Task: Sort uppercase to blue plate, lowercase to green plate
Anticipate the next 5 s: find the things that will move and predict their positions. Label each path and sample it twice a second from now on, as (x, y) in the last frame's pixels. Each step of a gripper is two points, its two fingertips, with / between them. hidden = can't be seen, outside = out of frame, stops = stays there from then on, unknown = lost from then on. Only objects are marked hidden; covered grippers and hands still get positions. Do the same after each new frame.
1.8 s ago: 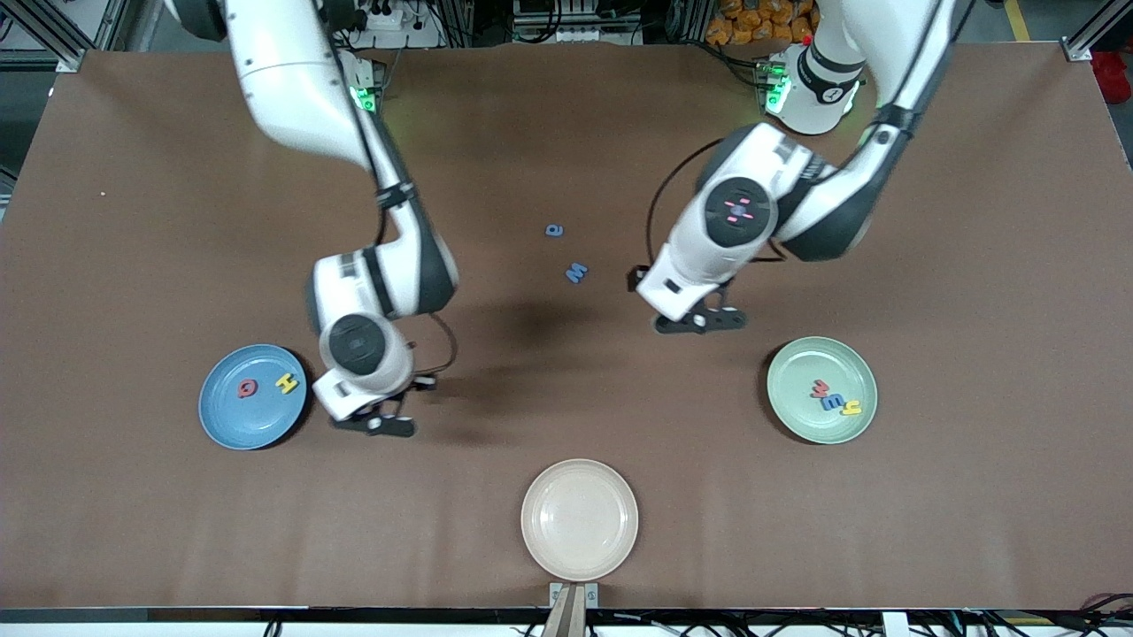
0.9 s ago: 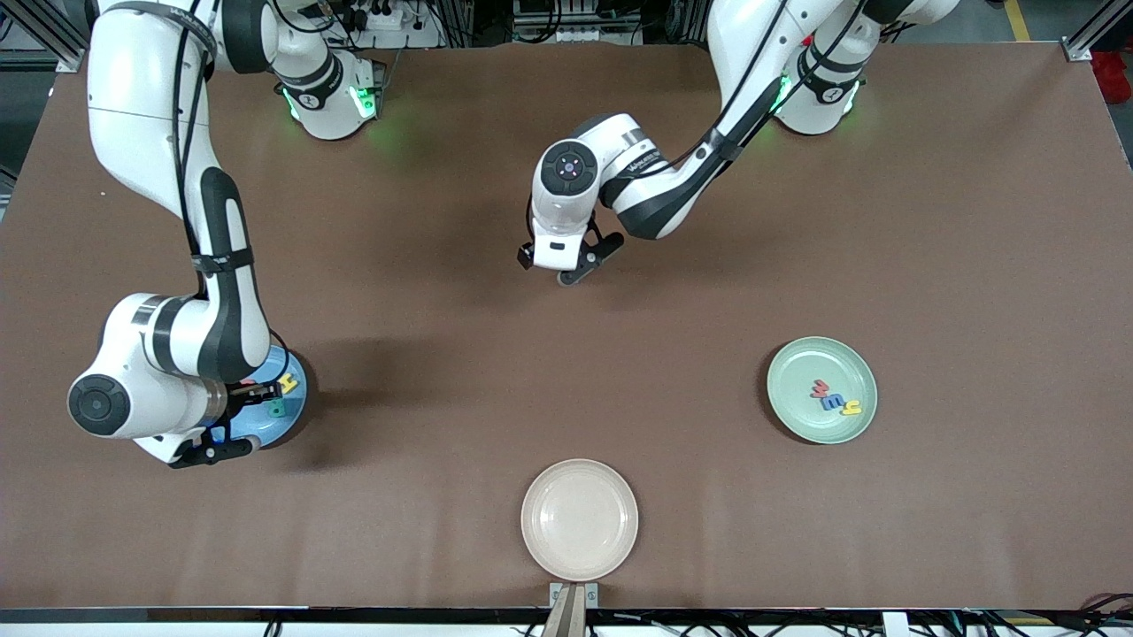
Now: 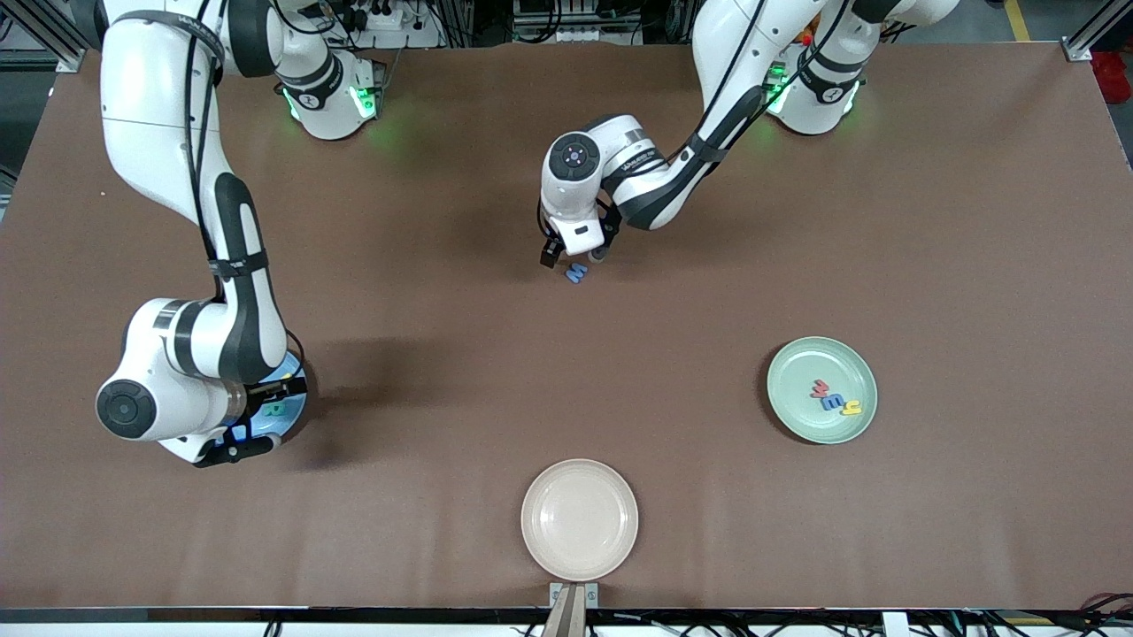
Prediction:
robot's left gripper: (552, 258)/(568, 221) (546, 245)/(562, 208) (553, 242)/(569, 206) (551, 242)/(568, 206) (550, 241)/(566, 206) (547, 240)/(562, 208) (545, 241)/(558, 216) (547, 237)/(553, 225) (540, 245)/(547, 235) (554, 291)/(562, 280) (648, 347)/(659, 337)
robot's right gripper: (252, 399)/(299, 388) (255, 399)/(302, 387) (255, 398)/(302, 387) (255, 398)/(302, 387) (255, 398)/(302, 387) (255, 398)/(302, 386) (256, 398)/(303, 386) (259, 398)/(306, 386) (260, 398)/(306, 386) (284, 392)/(330, 379) (357, 373)/(403, 357)

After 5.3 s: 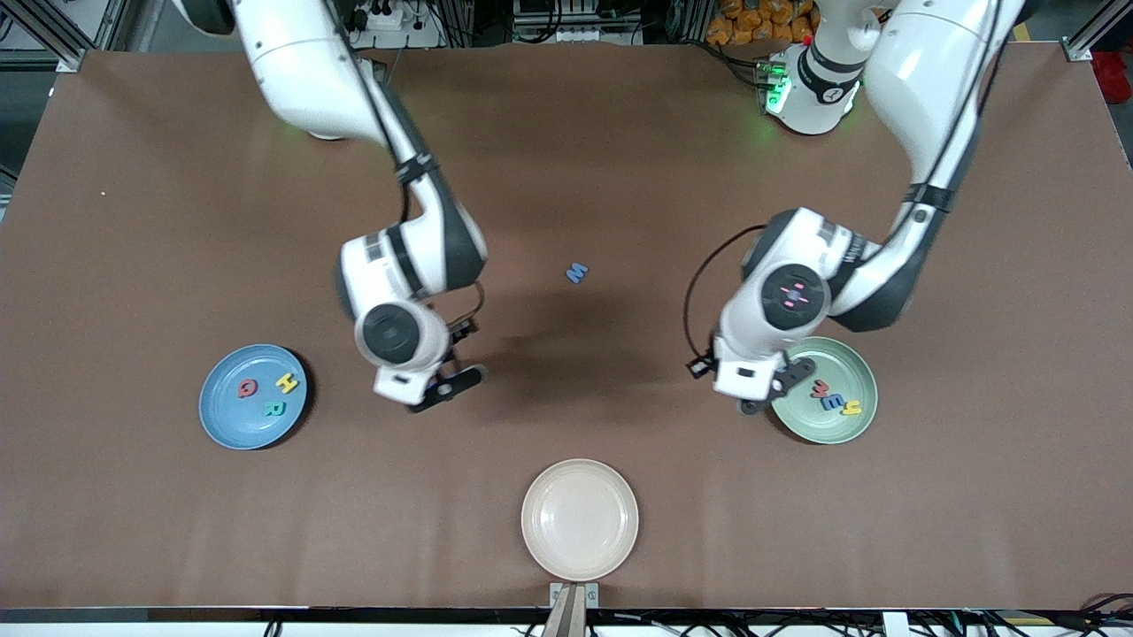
robot's left gripper: (708, 365)/(721, 357) (794, 384)/(808, 379) (804, 384)/(823, 381) (812, 387)/(863, 382) (837, 343)/(904, 341) (860, 302)/(936, 304) (886, 283)/(960, 285) (899, 266)/(973, 267) (904, 260)/(979, 261) (910, 259)/(987, 259) (910, 254)/(986, 254)
robot's right gripper: (417, 354)/(462, 332) (519, 314)/(557, 284) (560, 288)/(594, 259) (557, 287)/(589, 260) (560, 281)/(591, 254) (560, 280)/(592, 254) (571, 277)/(586, 265) (562, 287)/(577, 275) (481, 335)/(501, 325) (341, 373)/(363, 367) (232, 378)/(252, 370)

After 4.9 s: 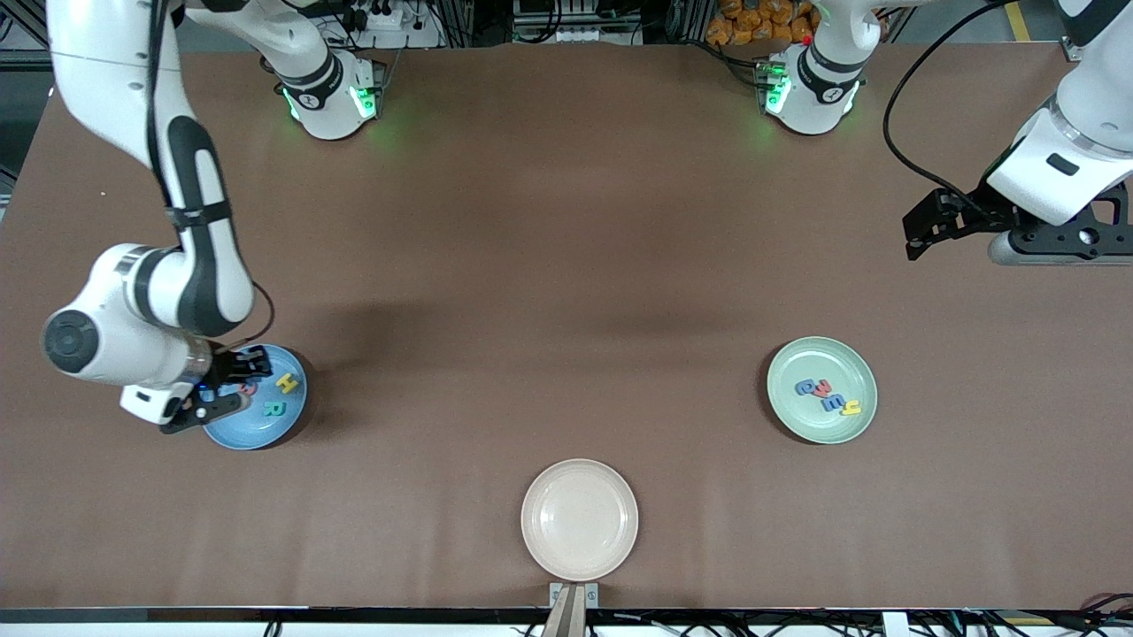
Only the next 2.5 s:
robot's right gripper: (249, 378)/(270, 370) (218, 380)/(256, 365) (211, 386)/(257, 367) (193, 353)/(246, 341) (126, 279)/(188, 269) (57, 242)/(130, 233)

